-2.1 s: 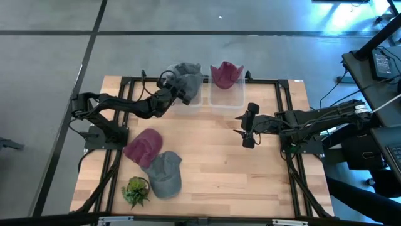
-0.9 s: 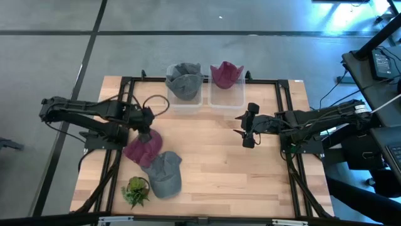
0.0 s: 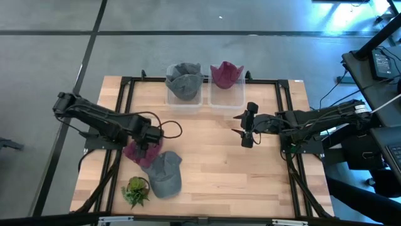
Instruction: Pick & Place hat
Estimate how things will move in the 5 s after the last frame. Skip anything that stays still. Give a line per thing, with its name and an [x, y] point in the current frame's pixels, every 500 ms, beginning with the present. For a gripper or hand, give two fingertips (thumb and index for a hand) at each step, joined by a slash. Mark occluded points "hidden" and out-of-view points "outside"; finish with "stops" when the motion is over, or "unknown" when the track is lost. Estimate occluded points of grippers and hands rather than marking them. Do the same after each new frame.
maroon baseball cap: [143, 148] [143, 148] [144, 148] [148, 144] [168, 126] [195, 106] [202, 102] [203, 100] [203, 100] [210, 109] [233, 114]
gray baseball cap: [164, 174] [164, 174] [164, 174] [167, 175] [172, 173] stops
robot's left gripper: [146, 139]/[145, 145] [147, 141]/[145, 147] [149, 142]/[148, 146] [148, 141]/[148, 141] [164, 121]/[164, 121] [190, 99]/[190, 99] [194, 95]/[194, 95] [195, 95]/[195, 95] [195, 94]/[196, 95] [191, 93]/[193, 98] [182, 100]/[184, 107]
robot's right gripper: [231, 129]/[233, 118] [231, 129]/[233, 118] [231, 129]/[233, 118] [231, 129]/[233, 118] [230, 129]/[232, 117] [218, 123]/[220, 111] [215, 122]/[218, 109] [213, 117]/[215, 106] [214, 113]/[214, 111] [216, 110]/[216, 108] [234, 111]/[234, 110]

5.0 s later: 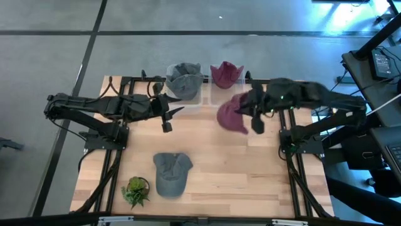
maroon baseball cap: [233, 114] [240, 111] [235, 100] [231, 88] [227, 81] stops
human hand: outside outside outside outside outside outside outside [257, 221]/[262, 216] [259, 220]/[260, 212] [266, 217]/[263, 207] outside
robot's left gripper: [182, 100]/[184, 107] [183, 100]/[185, 106] [180, 91]/[182, 96] [178, 89]/[181, 94] [178, 89]/[181, 94] [178, 90]/[180, 95] [177, 91]/[180, 96] stops
robot's right gripper: [234, 111]/[234, 110] [251, 110]/[252, 108] [242, 78]/[242, 76] [235, 73]/[235, 72] [235, 66]/[235, 64] [234, 68]/[233, 67] [232, 69]/[231, 68] [230, 72]/[229, 70] [229, 74]/[229, 70] [230, 70]/[232, 62] [230, 70]/[232, 61]

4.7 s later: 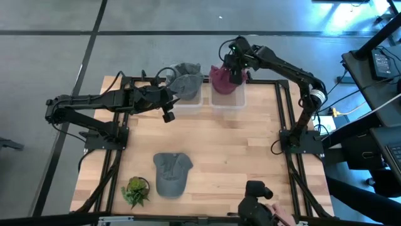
robot's left gripper: [178, 93]/[179, 98] [178, 93]/[180, 98] [178, 93]/[179, 98] [178, 93]/[179, 98] [176, 94]/[178, 99] [177, 116]/[177, 121] [176, 139]/[175, 145] [172, 148]/[171, 153] [171, 148]/[170, 156] [172, 150]/[171, 158] [174, 151]/[173, 158]
robot's right gripper: [231, 70]/[232, 61] [230, 69]/[232, 61] [231, 67]/[235, 60] [231, 68]/[236, 58] [231, 58]/[239, 47] [220, 94]/[224, 80] [218, 118]/[221, 105] stops

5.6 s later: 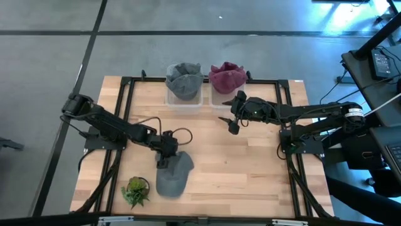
gray baseball cap: [173, 173] [187, 138] [191, 105] [187, 90] [187, 86] [186, 88] [186, 89] [185, 91] stops
robot's left gripper: [175, 155]/[175, 155] [183, 133]/[183, 133] [182, 101]/[182, 101] [181, 78]/[181, 79] [182, 76]/[182, 76] [184, 92]/[184, 92] [183, 89]/[183, 90] [181, 83]/[181, 87] [175, 74]/[177, 81] [174, 77]/[175, 83] [167, 80]/[169, 86]
robot's right gripper: [219, 117]/[222, 104] [219, 118]/[223, 104] [220, 117]/[223, 104] [220, 117]/[223, 104] [221, 115]/[225, 101] [221, 114]/[225, 101] [221, 115]/[225, 101] [221, 115]/[225, 101] [221, 116]/[225, 103] [230, 123]/[233, 109] [249, 126]/[251, 112]

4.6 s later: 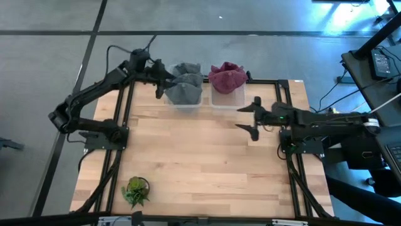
robot's left gripper: [176, 78]/[177, 84] [164, 82]/[167, 87] [161, 88]/[164, 93] [161, 101]/[164, 107] [155, 102]/[157, 107] [155, 104]/[158, 110] stops
robot's right gripper: [234, 125]/[236, 111] [250, 126]/[251, 113] [249, 130]/[249, 116] [254, 131]/[253, 118] [252, 132]/[251, 119] [252, 132]/[251, 118] [251, 131]/[251, 118] [251, 118]/[256, 105] stops

